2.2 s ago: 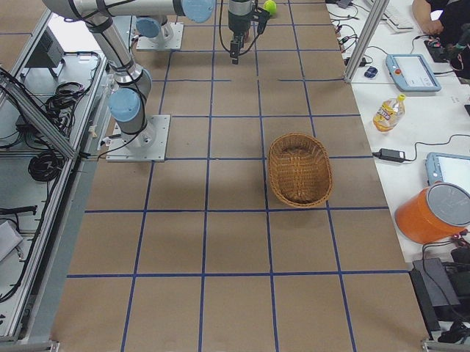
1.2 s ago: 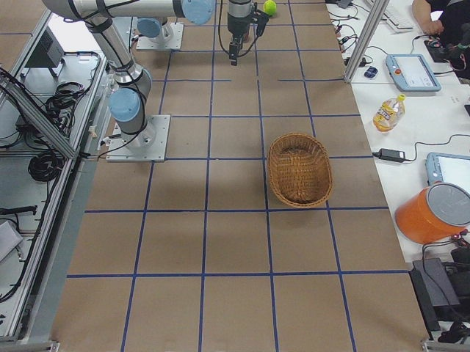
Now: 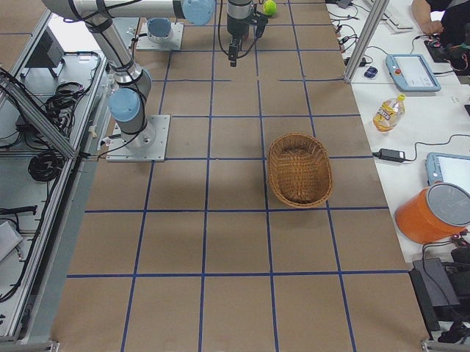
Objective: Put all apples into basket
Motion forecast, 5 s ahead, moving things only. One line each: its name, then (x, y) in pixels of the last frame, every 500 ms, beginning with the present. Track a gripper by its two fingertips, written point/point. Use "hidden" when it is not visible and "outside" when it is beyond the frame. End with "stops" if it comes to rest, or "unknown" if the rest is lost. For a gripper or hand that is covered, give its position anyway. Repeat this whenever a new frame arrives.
red-yellow apple: hidden hidden hidden hidden (249, 37) (255, 48) (256, 61) (254, 72) (255, 76) stops
robot's left gripper: (238, 13)/(240, 21) (242, 20)/(245, 28) (244, 27)/(247, 34) (241, 30)/(243, 38) (243, 32)/(247, 38) (256, 46)/(262, 51) (253, 63)/(259, 70) (252, 66)/(259, 73) (257, 41)/(264, 48) (249, 2)/(251, 10) outside
robot's right gripper: (239, 51)/(234, 66) (238, 52)/(234, 67) (238, 52)/(234, 67) (238, 52)/(234, 67) (238, 52)/(234, 66) (238, 51)/(234, 66) (239, 56)/(234, 71) (242, 64)/(235, 79) (250, 69)/(243, 83) (259, 63)/(251, 75) (263, 61)/(254, 72)

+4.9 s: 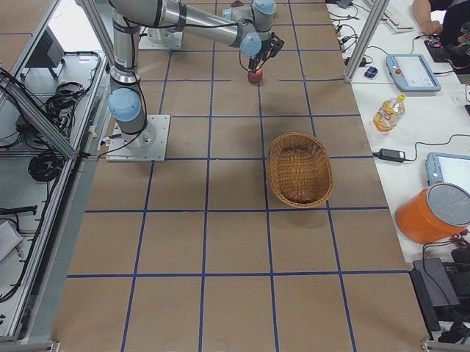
red-yellow apple: (255, 76) (255, 76) (255, 76) (257, 76) (266, 78) (276, 92) (284, 125) (290, 144) (295, 158) (295, 163) (296, 168)
dark red apple: (237, 7) (237, 7) (237, 7) (237, 7) (237, 7) (237, 7) (237, 8) (237, 9) (238, 11) (244, 14) (250, 17)
robot's left gripper: outside outside outside outside/(236, 2) (236, 4)/(237, 6) (238, 2)/(239, 5) (240, 4)/(240, 7) (239, 6)/(239, 9) (238, 8)/(238, 11) (237, 3)/(237, 7) (244, 2)/(245, 8)
robot's right gripper: (263, 61)/(254, 72) (261, 63)/(251, 72) (261, 67)/(251, 76) (261, 69)/(253, 77) (268, 68)/(261, 77) (280, 84)/(275, 95) (285, 118)/(284, 132) (295, 134)/(296, 148) (294, 153)/(295, 168) (295, 160)/(295, 175) (296, 159)/(297, 176)

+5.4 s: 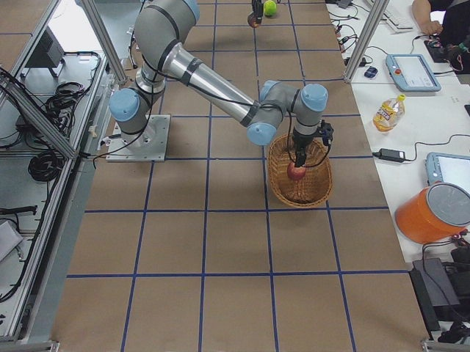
dark red apple: (254, 20) hidden hidden hidden (261, 75) (261, 75) (261, 75) (261, 75) (261, 75) (261, 75) (263, 71)
robot's left gripper: (254, 16)/(257, 22) (260, 42)/(267, 48) (258, 61)/(266, 67) (261, 64)/(269, 70) (270, 32)/(276, 37) outside/(267, 6) outside outside outside outside/(272, 2) (268, 1)/(271, 7)
robot's right gripper: (296, 149)/(297, 167) (290, 117)/(290, 134) (284, 95)/(282, 110) (280, 89)/(277, 103) (281, 84)/(275, 97) (280, 74)/(269, 84) (275, 69)/(261, 76) (273, 68)/(259, 74) (271, 69)/(256, 74) (268, 72)/(254, 77) (267, 69)/(254, 74)

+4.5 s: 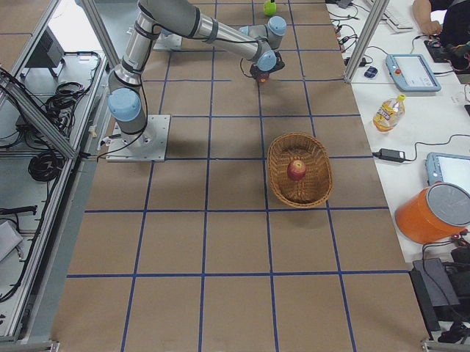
dark red apple: (261, 75) (264, 71) (273, 77) (281, 102) (285, 139) (289, 174) (292, 183) (295, 191) stops
green apple: (269, 8) (269, 8) (269, 8) (271, 13) (274, 24) (277, 35) (273, 55) (269, 74) hidden hidden hidden
robot's left gripper: outside/(272, 2) (268, 1)/(271, 7) (269, 3)/(272, 10) (272, 4)/(274, 10) (275, 6)/(277, 12) (278, 31)/(282, 38) (271, 60)/(277, 67) (271, 65)/(277, 73) (277, 28)/(283, 36) outside outside
robot's right gripper: (268, 72)/(254, 77) (267, 68)/(255, 74) (281, 69)/(269, 77) (286, 99)/(276, 111) (282, 140)/(279, 156) (290, 167)/(293, 185) (294, 176)/(297, 194) (298, 179)/(303, 198) (301, 163)/(306, 182) (300, 110)/(300, 126) (294, 78)/(290, 91)

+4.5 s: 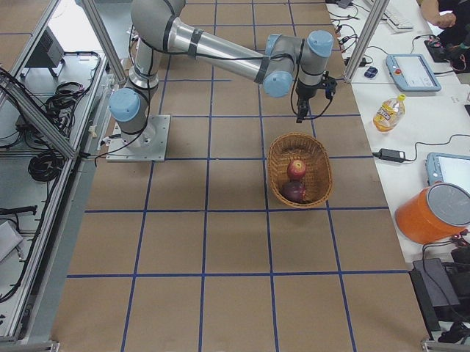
green apple: hidden hidden (273, 79) (273, 79) (273, 79) (273, 79) (274, 79) (277, 84) (284, 99) (292, 113) (295, 128)
robot's right gripper: (299, 107)/(299, 123) (294, 76)/(289, 90) (297, 71)/(287, 83) (293, 69)/(281, 79) (289, 72)/(276, 80) (285, 75)/(272, 82) (281, 77)/(269, 84) (280, 76)/(269, 83) (294, 76)/(283, 85) (300, 103)/(292, 114) (298, 128)/(292, 140)

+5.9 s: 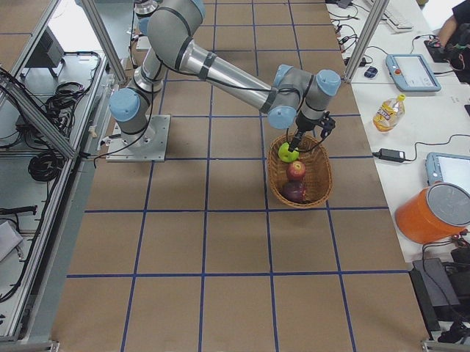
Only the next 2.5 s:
robot's right gripper: (298, 136)/(291, 149) (292, 94)/(288, 108) (271, 52)/(270, 67) (247, 50)/(247, 65) (247, 53)/(246, 69) (242, 51)/(242, 66)

